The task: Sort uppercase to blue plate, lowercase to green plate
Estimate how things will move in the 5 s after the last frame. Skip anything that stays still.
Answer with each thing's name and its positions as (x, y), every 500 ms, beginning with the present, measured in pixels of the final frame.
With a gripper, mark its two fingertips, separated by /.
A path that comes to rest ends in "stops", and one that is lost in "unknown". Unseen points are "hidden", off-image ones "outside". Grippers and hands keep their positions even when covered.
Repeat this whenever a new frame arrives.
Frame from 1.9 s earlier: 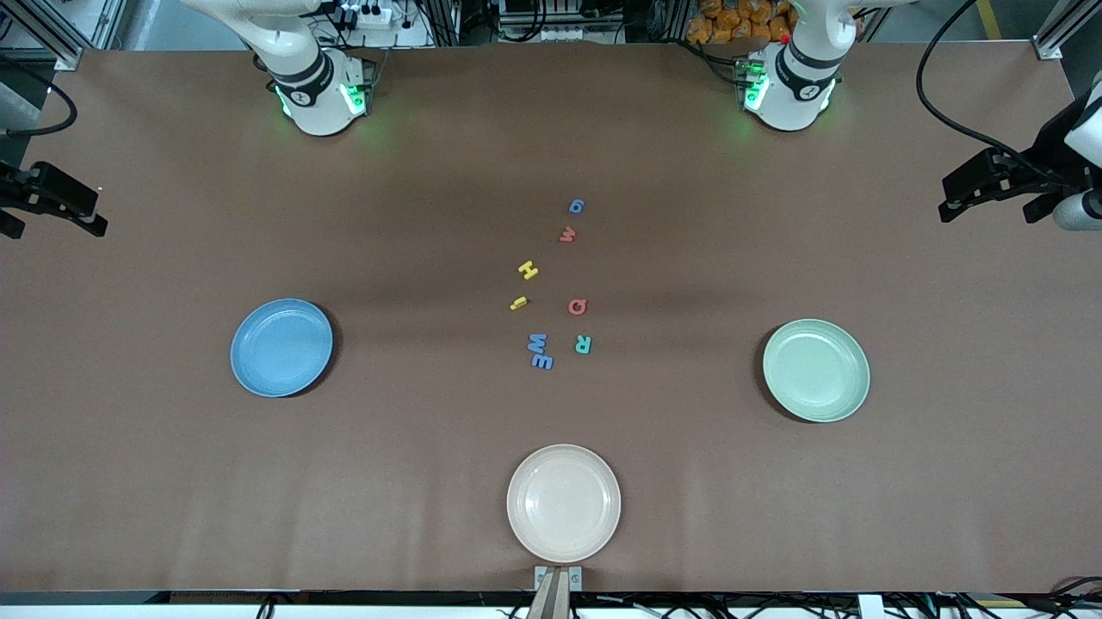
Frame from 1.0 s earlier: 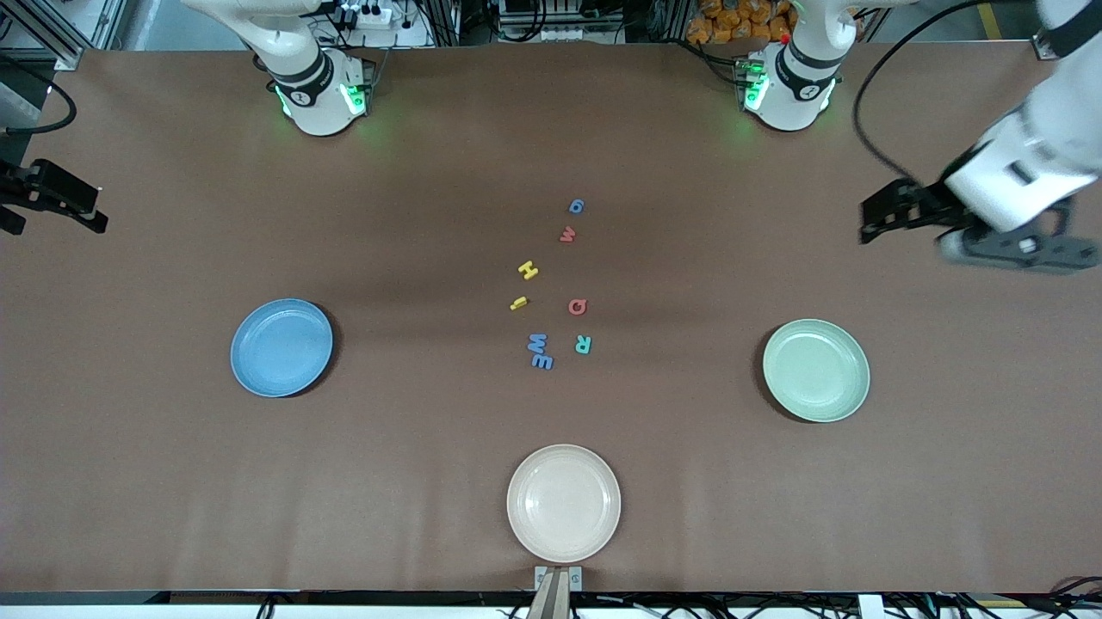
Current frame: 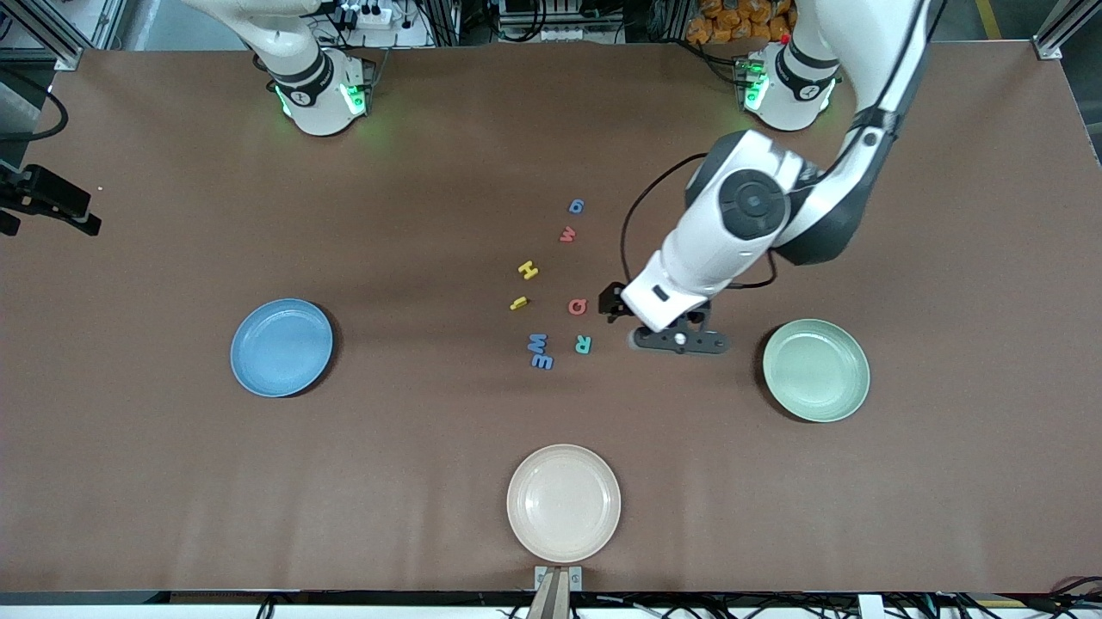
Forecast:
robot's left gripper: (611, 318)/(665, 323) (565, 339)/(614, 346) (538, 356)/(586, 365) (527, 354)/(573, 364) (521, 349)/(560, 358) (524, 362)/(561, 371) stops
robot's right gripper: (24, 230)/(98, 230) (27, 232)/(101, 232) (42, 242)/(113, 242) (64, 261)/(131, 261) (73, 286)/(138, 287) (76, 292)/(139, 293) (78, 295)/(141, 296) (83, 297)/(145, 298) stops

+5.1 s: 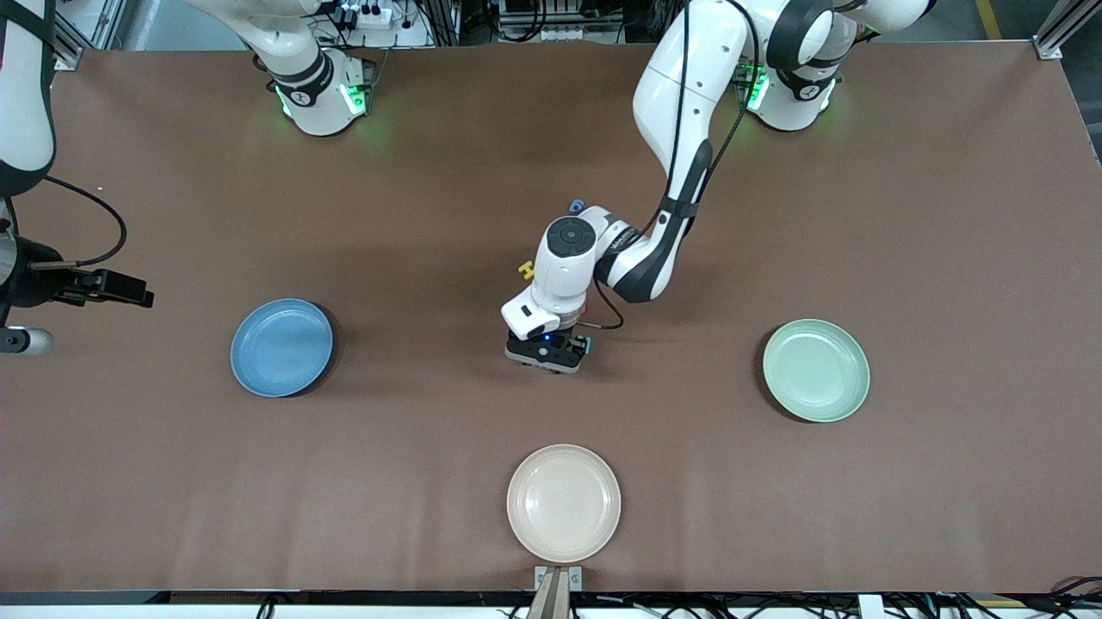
robot's left gripper: (525, 362)/(556, 369) (528, 364)/(552, 370) (531, 365)/(550, 370) (530, 365)/(549, 370) (532, 372)/(552, 376) (639, 395)/(662, 394) (783, 379)/(806, 379) (803, 368)/(824, 368) (819, 373)/(870, 374) (875, 331)/(936, 333) (929, 299)/(992, 300)
robot's right gripper: (89, 300)/(150, 301) (89, 300)/(150, 301) (90, 300)/(152, 301) (93, 301)/(154, 302) (112, 304)/(173, 305) (177, 321)/(236, 324) (303, 336)/(358, 341) (422, 327)/(473, 336) (512, 320)/(556, 337) (554, 333)/(596, 349) (564, 333)/(606, 346)

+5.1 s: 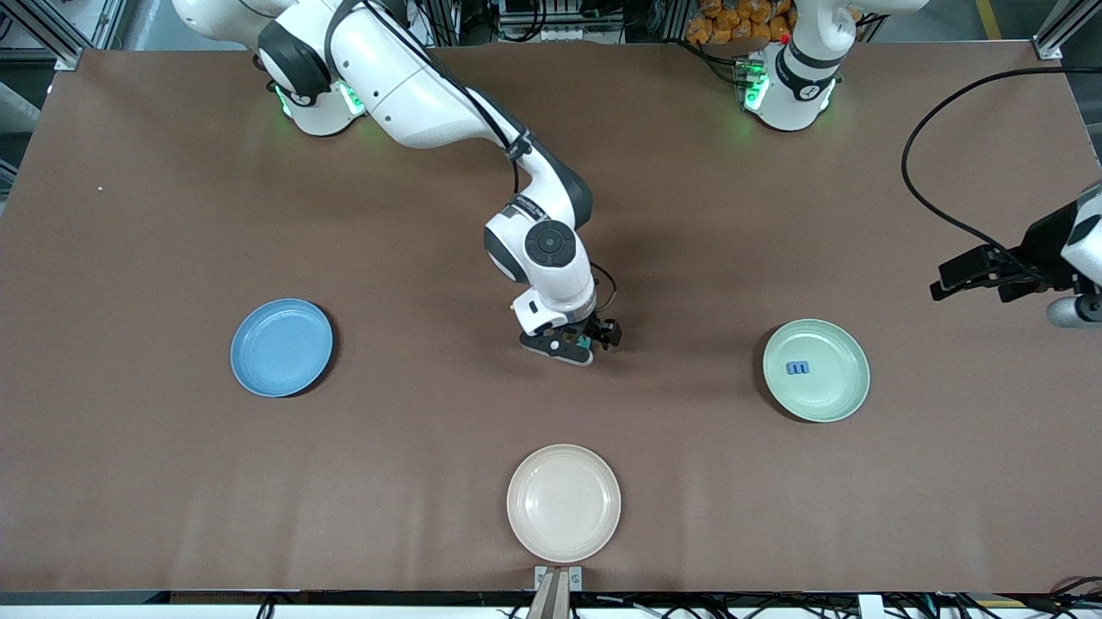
robot's left gripper: (936, 295)/(999, 296) (946, 292)/(1006, 292) (957, 289)/(1016, 289) (966, 287)/(1024, 286) (968, 285)/(1028, 284) (968, 285)/(1027, 284) (968, 285)/(1027, 284) (966, 284)/(1025, 284) (944, 278)/(1007, 281) (848, 270)/(912, 277) (707, 290)/(767, 295)
robot's right gripper: (563, 334)/(605, 346) (556, 336)/(599, 347) (556, 336)/(598, 346) (559, 336)/(602, 344) (561, 340)/(604, 347) (561, 341)/(604, 347) (571, 346)/(596, 349) (578, 347)/(593, 349) (556, 358)/(571, 360) (485, 371)/(501, 372) (389, 391)/(404, 391)

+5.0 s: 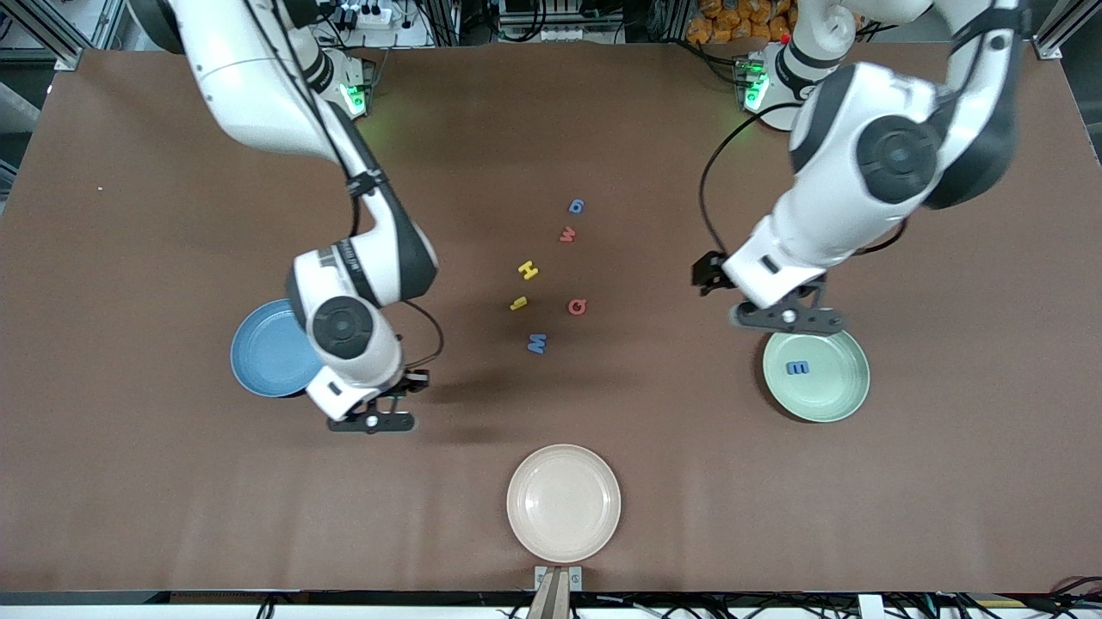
robot's left gripper: (704, 291)/(764, 296) (604, 309)/(659, 314) (549, 300)/(600, 305) (511, 290)/(558, 296) (508, 289)/(544, 309) (498, 288)/(522, 310) (502, 292)/(520, 311) (506, 294)/(520, 309) (513, 300)/(516, 304) (544, 310)/(548, 313) (699, 344)/(705, 345)
robot's right gripper: (386, 391)/(402, 391) (316, 370)/(332, 369) (273, 350)/(288, 350) (254, 348)/(291, 348) (247, 360)/(297, 359) (243, 364)/(292, 364) (243, 368)/(291, 369) (245, 369)/(292, 370) (246, 369)/(293, 370) (254, 369)/(302, 368) (294, 367)/(345, 364)

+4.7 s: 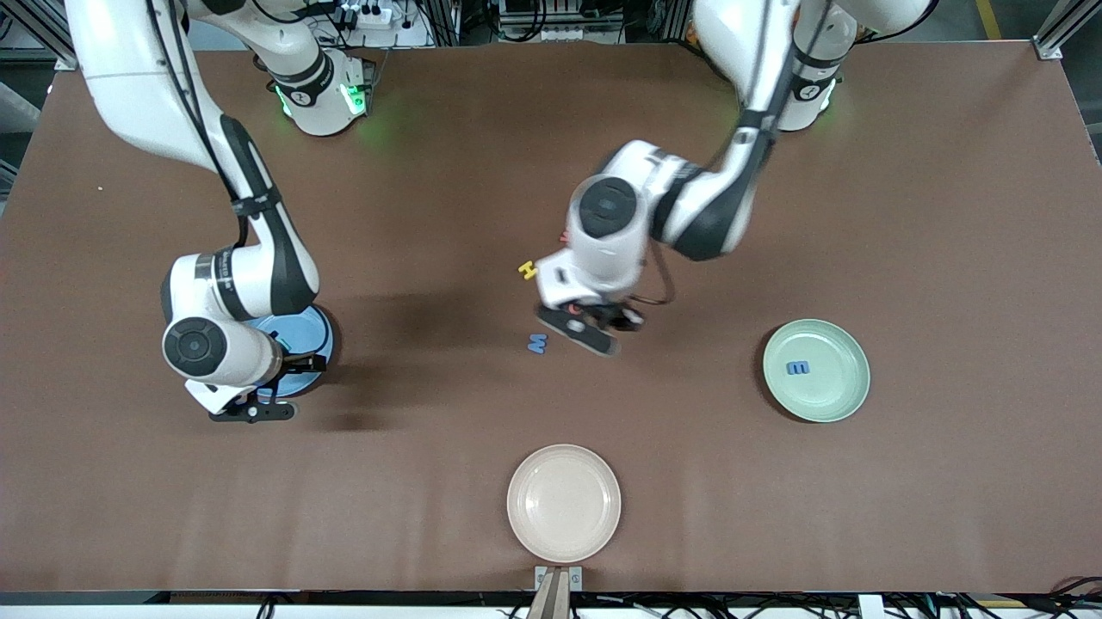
red letter Q: hidden hidden (577, 306) (577, 306) hidden hidden hidden hidden hidden hidden (424, 366)
robot's left gripper: (603, 323)/(608, 326) (767, 359)/(773, 360) (846, 365)/(852, 366) (812, 355)/(833, 360) (823, 369)/(874, 381) (863, 334)/(920, 351) (909, 312)/(970, 320) (920, 293)/(983, 289) (910, 275)/(973, 270) (772, 234)/(835, 233) (607, 196)/(666, 192)
robot's right gripper: (264, 368)/(313, 367) (343, 351)/(394, 349) (431, 328)/(479, 334) (505, 303)/(546, 323) (557, 292)/(592, 317) (561, 295)/(594, 320) (564, 295)/(596, 319) (577, 301)/(591, 311) (579, 309)/(593, 318) (522, 330)/(539, 338) (421, 358)/(439, 363)

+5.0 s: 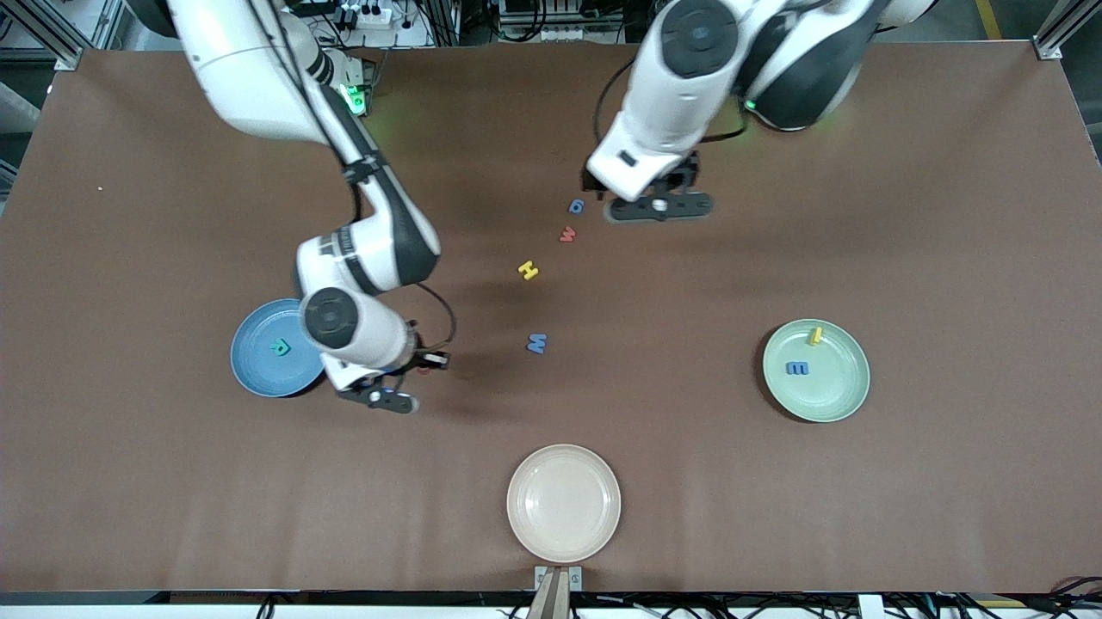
red letter Q: (424, 366) (364, 365) (305, 363) (303, 357) stops
robot's left gripper: (604, 195)/(662, 192) (557, 199)/(606, 203) (555, 216)/(600, 227) (551, 225)/(591, 240) (553, 233)/(584, 249) (555, 230)/(584, 244) (558, 229)/(585, 242) (555, 229)/(581, 240) (558, 231)/(579, 240) (561, 233)/(576, 240) (589, 255)/(601, 259)
robot's right gripper: (418, 359)/(436, 363) (327, 362)/(344, 363) (278, 362)/(296, 361) (282, 343)/(308, 341) (270, 342)/(315, 337) (275, 343)/(320, 338) stops

